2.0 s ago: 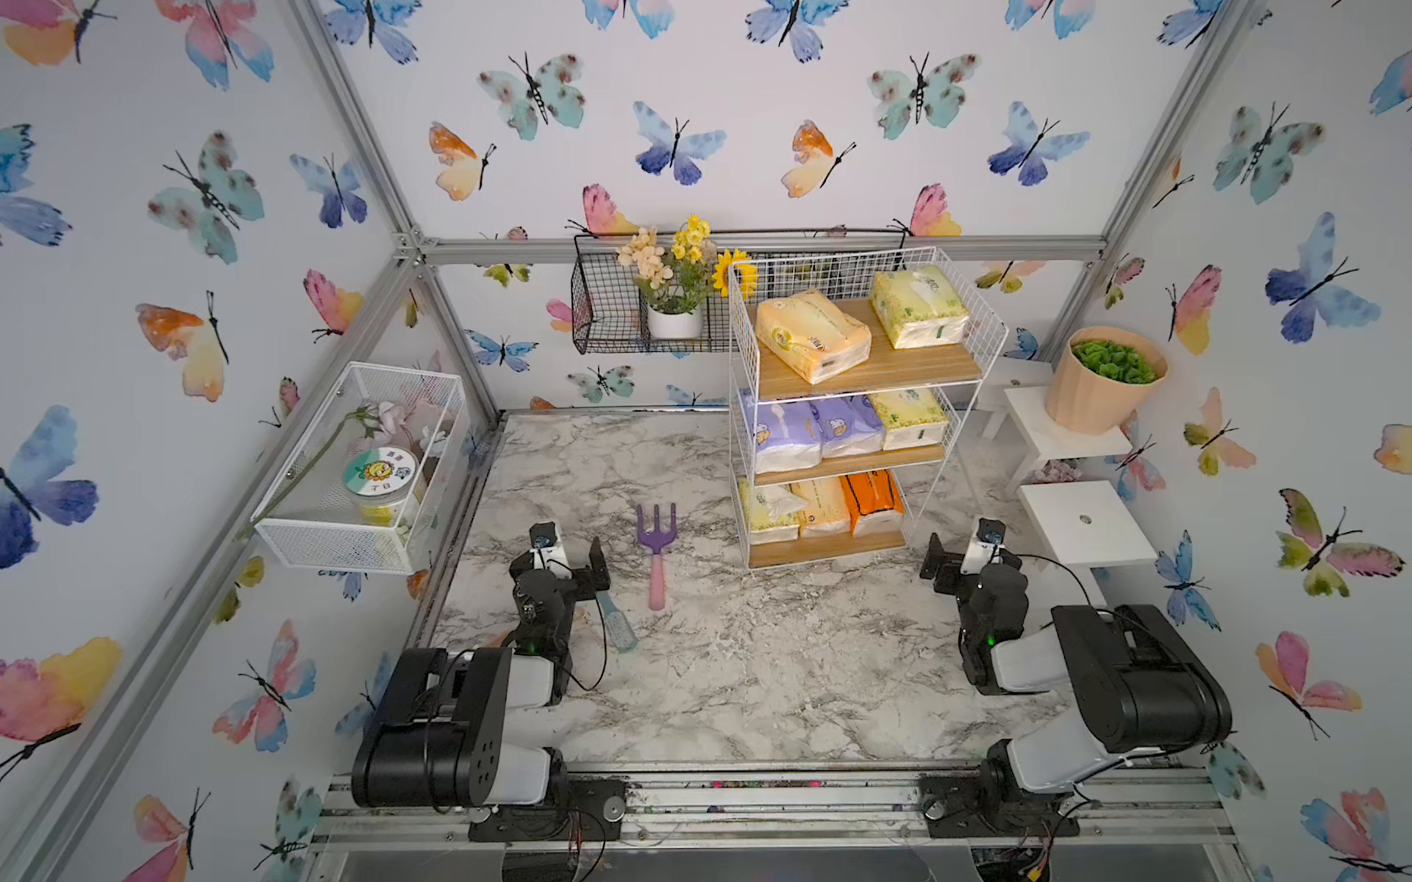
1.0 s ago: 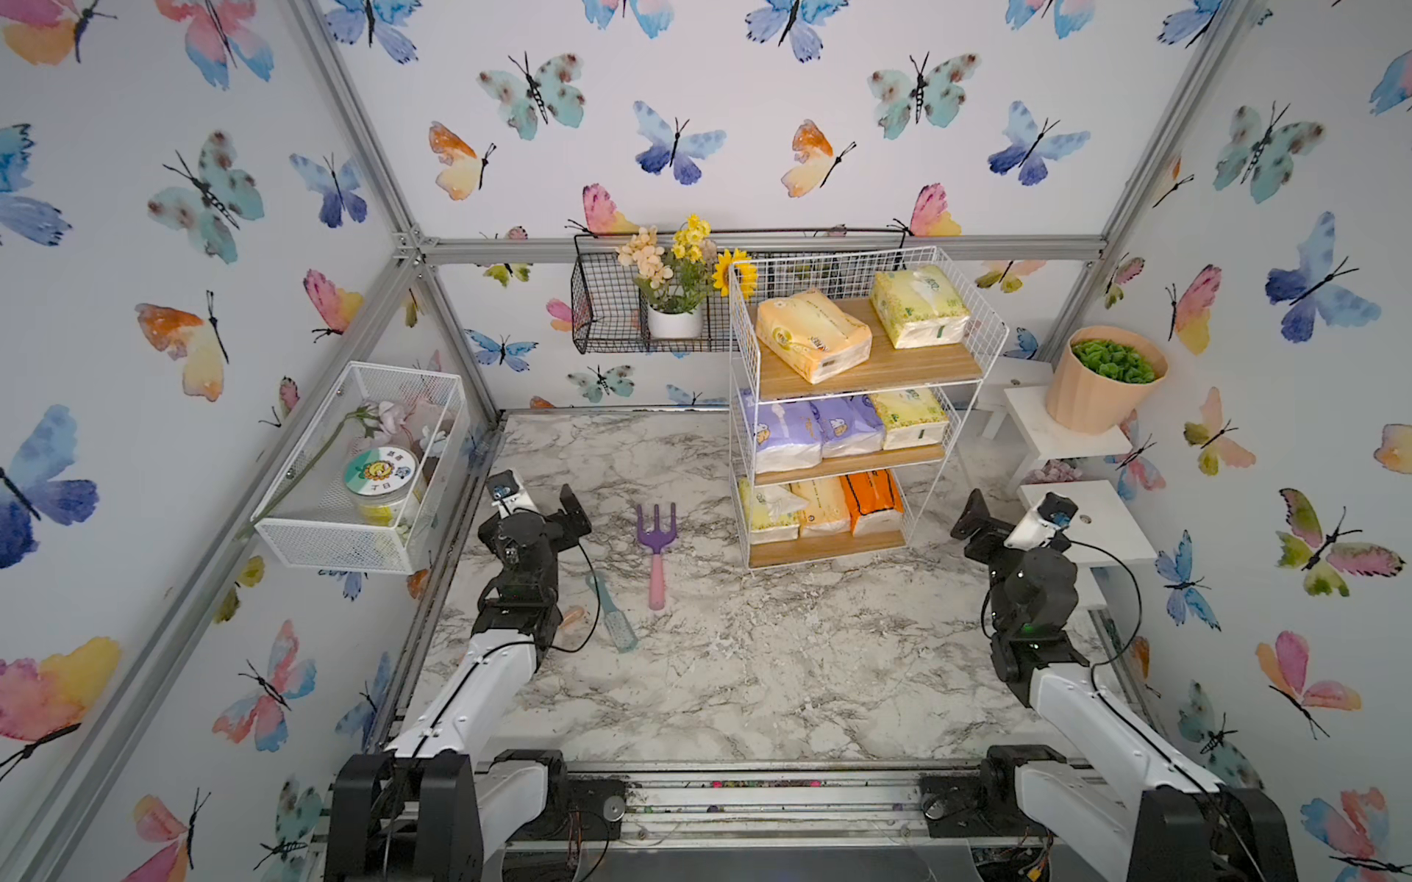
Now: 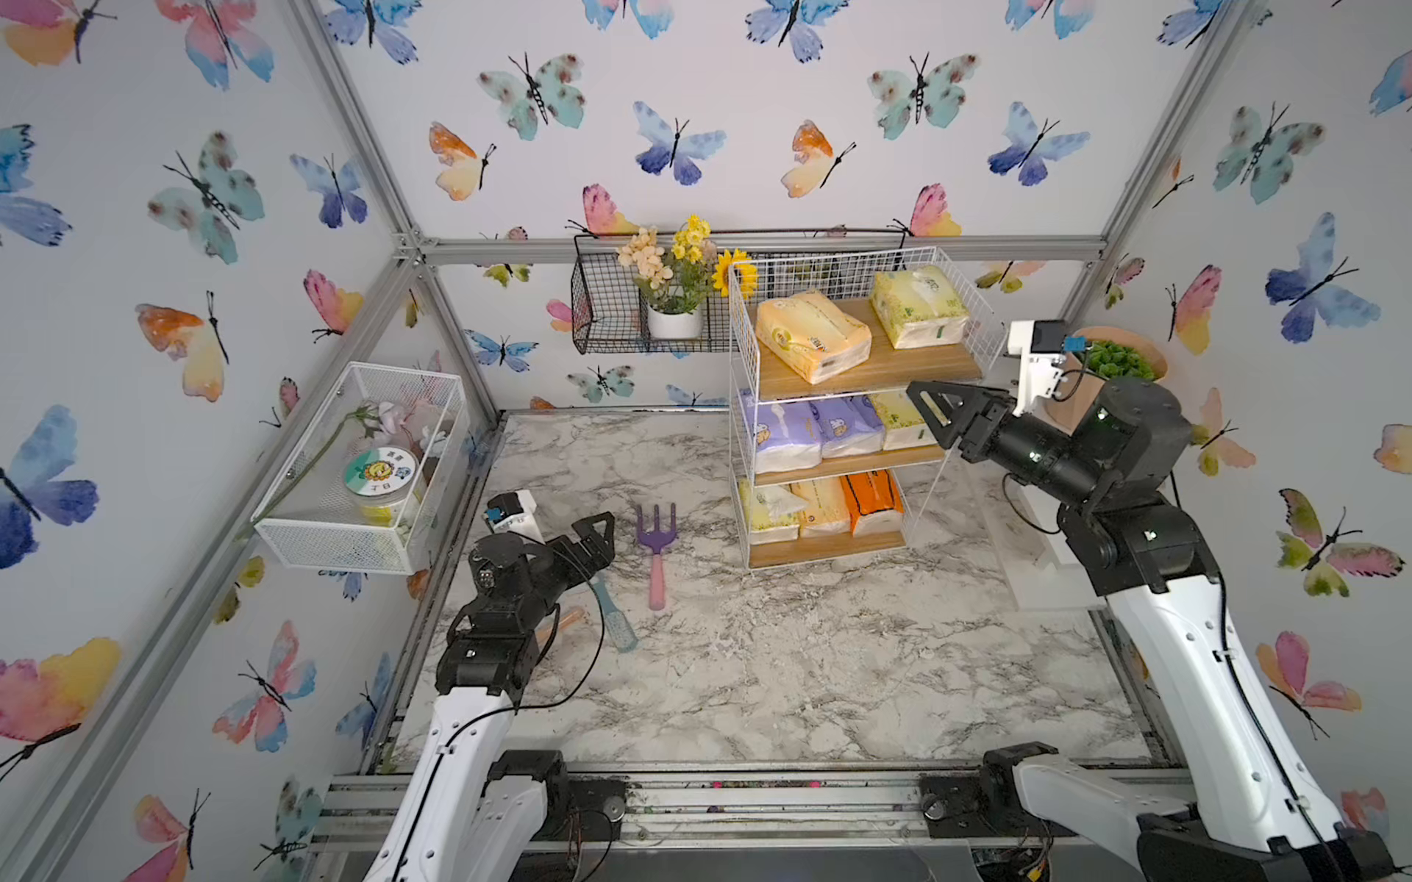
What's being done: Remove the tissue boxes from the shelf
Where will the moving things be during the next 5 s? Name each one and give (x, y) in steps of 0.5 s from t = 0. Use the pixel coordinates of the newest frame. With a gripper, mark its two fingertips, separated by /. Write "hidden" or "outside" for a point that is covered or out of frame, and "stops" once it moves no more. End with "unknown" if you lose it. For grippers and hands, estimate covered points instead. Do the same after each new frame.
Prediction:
orange tissue pack: (814, 335) (814, 335) (809, 335) (822, 344) (839, 358) (846, 375) (851, 384) (859, 399) (870, 451) (808, 555) (762, 587)
robot's left gripper: (569, 537)/(612, 515) (582, 537)/(620, 517) (584, 538)/(620, 519) (593, 528)/(619, 508) (728, 506)/(752, 495) (805, 457)/(824, 433) (844, 421)/(856, 388) (855, 416)/(860, 404) (866, 472)/(875, 467) (801, 579)/(810, 581) (755, 610)/(762, 610)
robot's right gripper: (913, 391)/(931, 390) (869, 336)/(888, 339) (847, 324)/(862, 326) (855, 328)/(855, 328) (890, 345)/(891, 345) (899, 374)/(899, 374) (901, 386)/(901, 386) (901, 391)/(912, 394) (936, 438)/(967, 439) (887, 526)/(912, 525) (834, 585)/(847, 586)

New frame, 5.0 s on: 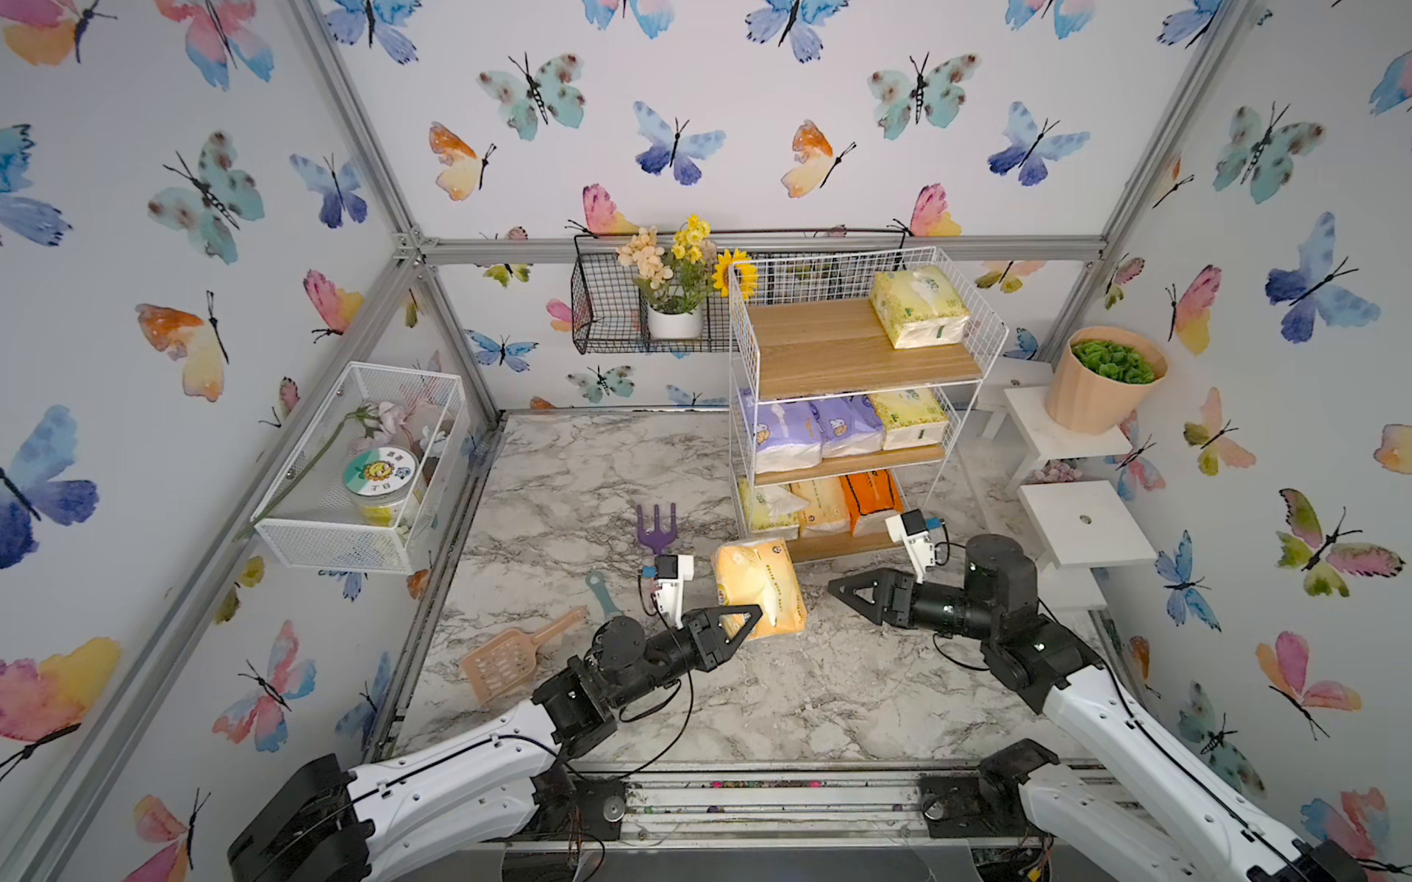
orange tissue pack: (759, 589) (770, 603) (778, 611) (769, 631) (705, 678) (665, 693) (651, 700) stops
robot's left gripper: (755, 612)/(761, 612) (764, 631)/(768, 631) (771, 632)/(777, 633) (708, 614)/(734, 596) (608, 622)/(645, 587) (585, 615)/(626, 579) (592, 606)/(633, 573) (630, 578)/(661, 555) (649, 585)/(675, 561) stops
robot's right gripper: (829, 588)/(842, 589) (795, 601)/(805, 601) (792, 601)/(796, 601) (793, 614)/(798, 615) (704, 672)/(709, 673) (655, 678)/(662, 681) (678, 662)/(707, 666) (797, 510)/(823, 519) (817, 438)/(839, 450) (813, 427)/(825, 434) (821, 429)/(837, 437)

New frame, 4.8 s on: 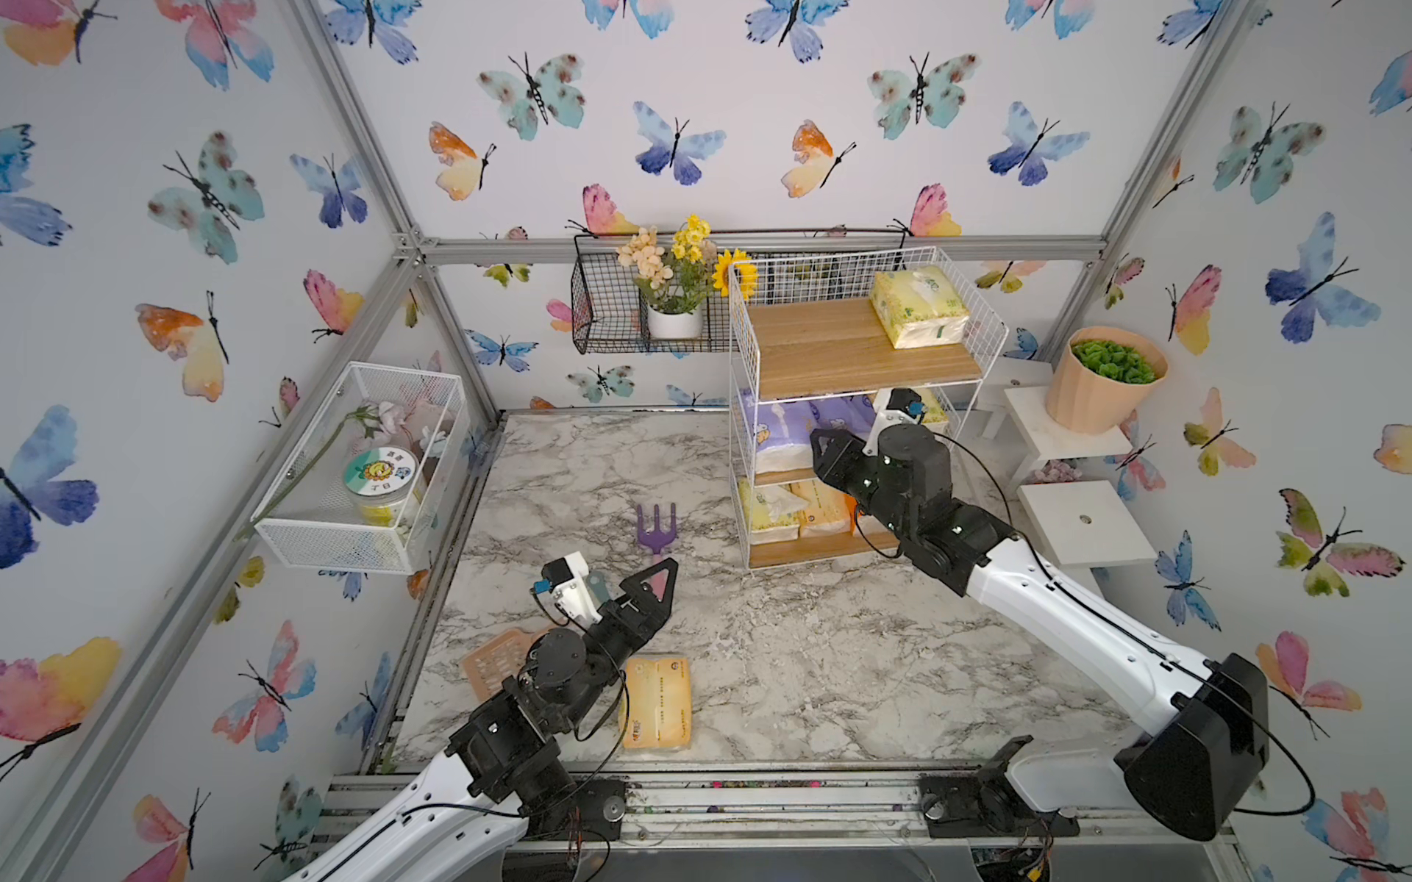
yellow-green tissue pack: (918, 306) (918, 306) (918, 306) (918, 306) (918, 304) (916, 308) (917, 335) (919, 369) (920, 392) (915, 408) (916, 412)
robot's left gripper: (651, 587)/(676, 563) (657, 584)/(682, 560) (664, 578)/(689, 556) (656, 577)/(677, 557) (653, 579)/(675, 559) (658, 580)/(681, 558) (733, 536)/(754, 513) (829, 479)/(859, 444) (876, 425)/(911, 381) (884, 419)/(913, 381) (893, 405)/(905, 390)
robot's right gripper: (814, 428)/(828, 436) (863, 421)/(884, 427) (896, 345)/(952, 333) (885, 313)/(933, 297) (887, 307)/(926, 296) (898, 306)/(907, 303) (920, 340)/(928, 337) (924, 388)/(931, 384) (925, 408)/(932, 403) (923, 431)/(930, 425) (914, 449)/(942, 425)

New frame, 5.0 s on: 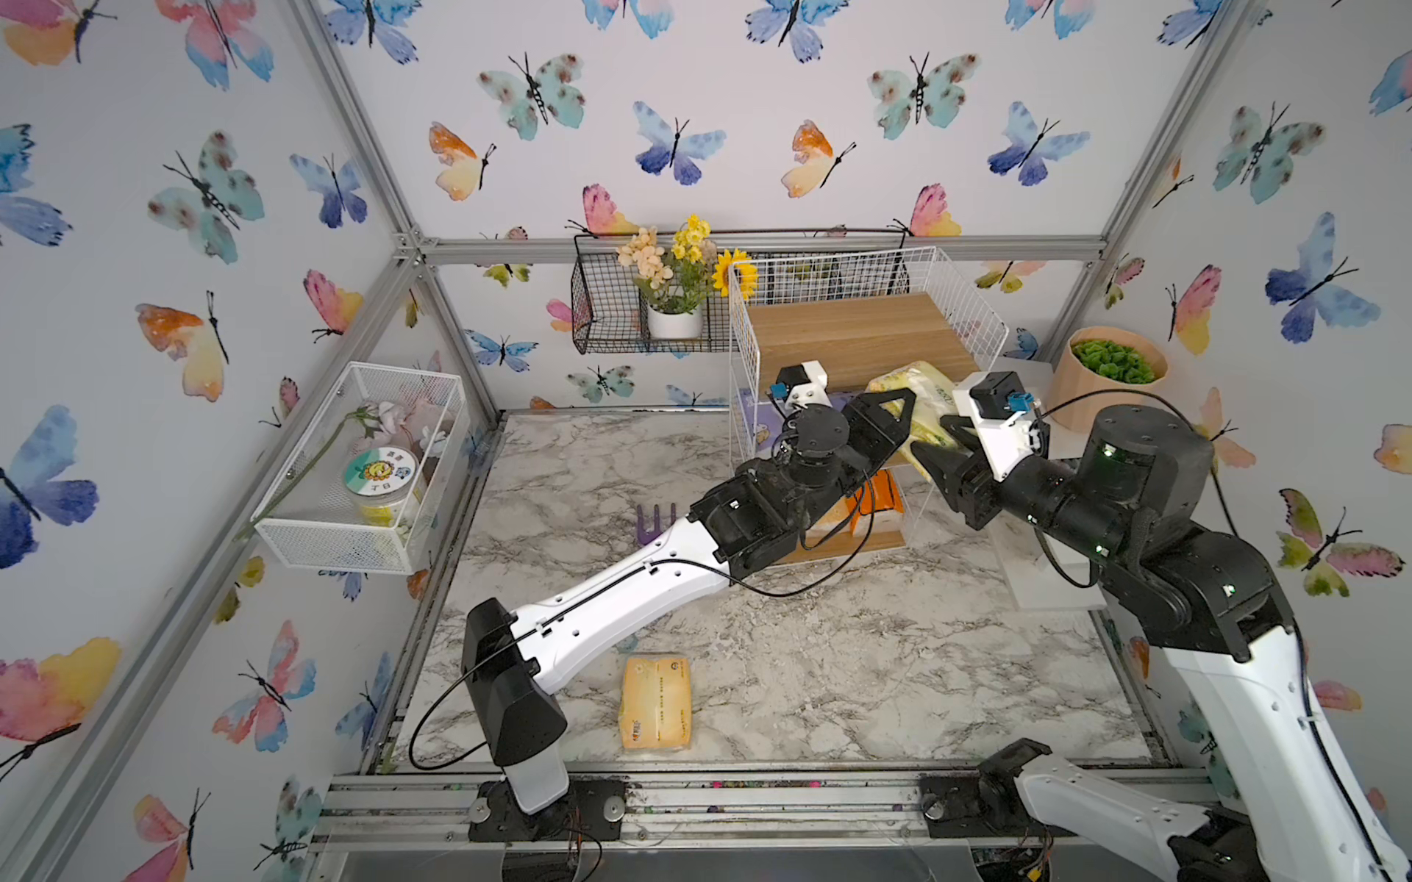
orange tissue pack: (655, 701) (655, 701) (655, 701) (655, 701) (655, 701) (655, 701) (655, 701) (655, 701) (655, 701) (651, 701) (626, 699)
yellow-green tissue pack: (916, 412) (922, 481) (858, 564) (801, 608) (784, 619) (788, 622) (801, 631) (803, 637) (795, 657) (742, 713) (693, 688)
robot's left gripper: (893, 405)/(905, 390) (897, 458)/(909, 449) (849, 548)/(859, 547) (773, 589)/(780, 588) (773, 595)/(776, 596) (780, 599)/(783, 600) (795, 605)/(797, 607) (799, 602)/(802, 605) (743, 585)/(767, 577) (646, 605)/(678, 579) (631, 613)/(665, 585)
robot's right gripper: (914, 449)/(942, 425) (957, 452)/(1012, 425) (913, 520)/(956, 514) (844, 598)/(867, 594) (831, 621)/(834, 612) (834, 614)/(837, 605) (825, 616)/(824, 611) (821, 617)/(821, 615) (814, 633)/(816, 633) (743, 691)/(750, 691) (696, 670)/(704, 671)

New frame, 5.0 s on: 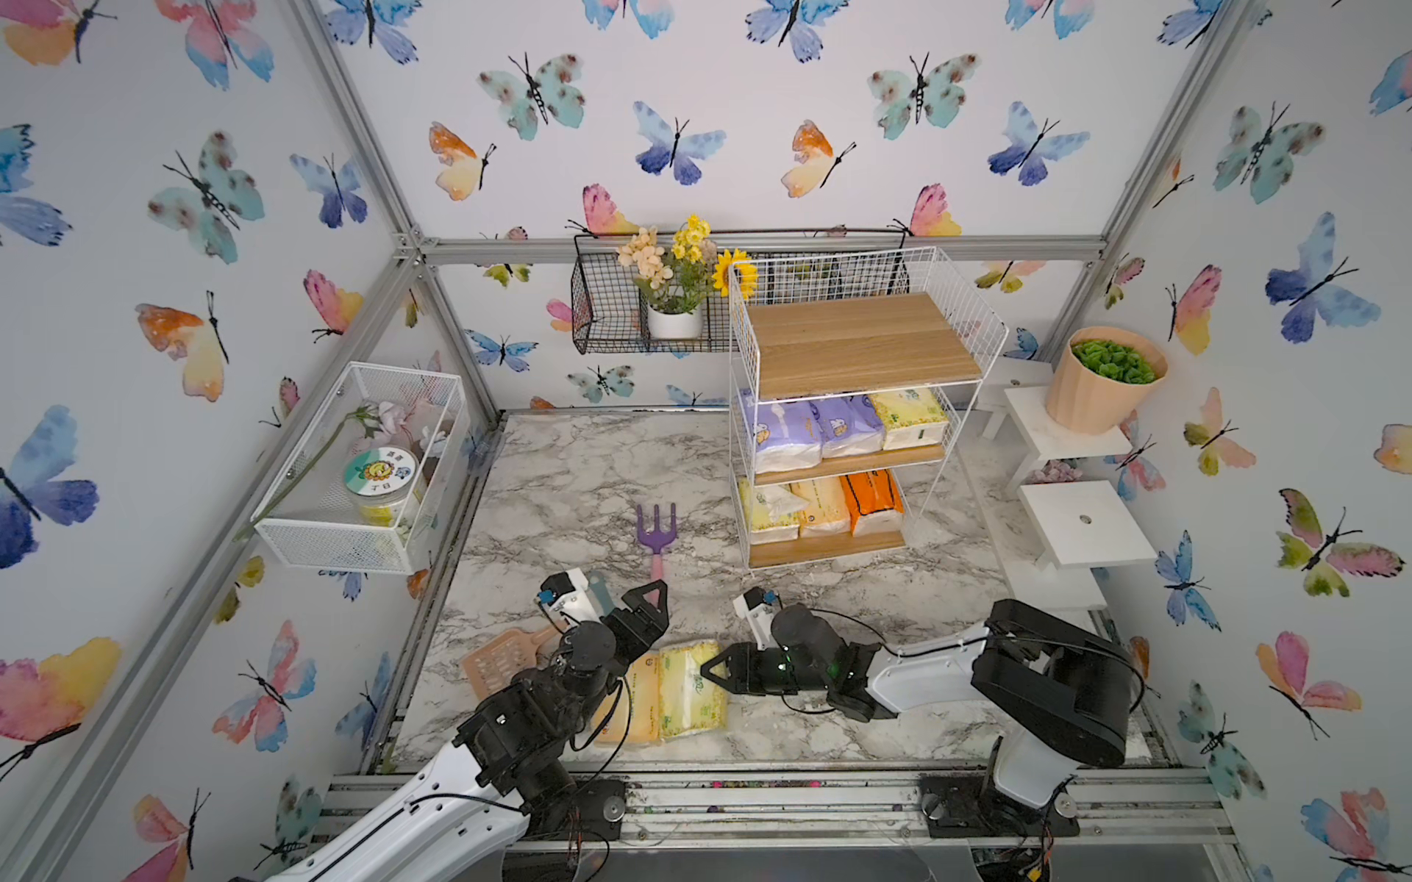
purple tissue pack: (781, 430) (781, 430) (781, 430) (781, 430) (781, 430) (781, 430) (781, 430) (791, 445) (801, 462) (803, 474) (803, 478)
robot's left gripper: (631, 613)/(665, 585) (628, 613)/(661, 585) (637, 608)/(663, 580) (659, 605)/(682, 579) (661, 605)/(682, 580) (661, 604)/(680, 579) (663, 602)/(682, 578) (708, 561)/(727, 537) (761, 530)/(777, 496) (786, 511)/(794, 484) (792, 501)/(797, 486)
robot's right gripper: (696, 670)/(704, 671) (676, 673)/(700, 676) (762, 612)/(788, 611) (833, 472)/(862, 482) (825, 436)/(844, 445) (812, 431)/(825, 438) (816, 435)/(817, 436) (829, 444)/(830, 444) (842, 469)/(843, 469) (847, 487)/(847, 487) (848, 487)/(868, 495)

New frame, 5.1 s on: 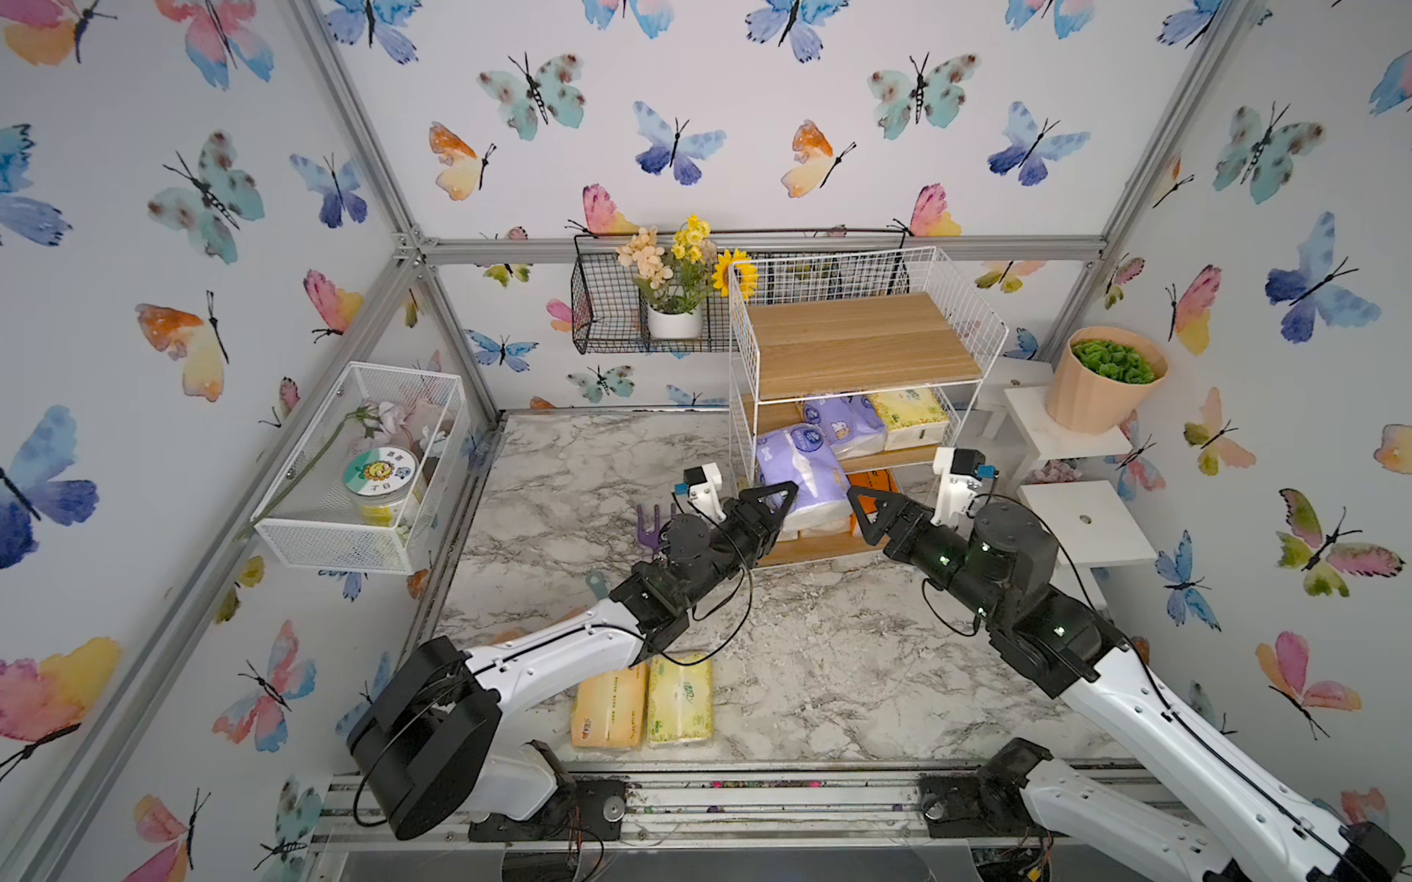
orange tissue pack: (609, 701) (609, 701) (609, 701) (609, 701) (609, 701) (609, 701) (609, 701) (609, 701) (609, 701) (595, 702) (560, 706)
yellow-green tissue pack: (680, 697) (680, 697) (680, 697) (680, 697) (680, 697) (680, 697) (680, 697) (678, 697) (677, 697) (661, 697) (624, 699)
purple tissue pack: (803, 478) (803, 516) (803, 556) (807, 561) (813, 581) (811, 619) (774, 672) (752, 690) (752, 690) (729, 687) (693, 684)
robot's left gripper: (791, 501)/(796, 486) (787, 541)/(794, 533) (784, 580)/(789, 579) (788, 585)/(792, 585) (787, 588)/(796, 589) (718, 587)/(748, 569) (687, 598)/(719, 574) (682, 602)/(712, 576) (677, 608)/(707, 582) stops
robot's right gripper: (853, 489)/(877, 498) (851, 521)/(882, 526) (824, 554)/(843, 555) (820, 566)/(822, 564) (824, 574)/(826, 573) (823, 620)/(830, 622) (776, 685)/(785, 686) (740, 678)/(759, 683) (770, 684)/(791, 685) (732, 686)/(745, 685) (702, 682)/(720, 682)

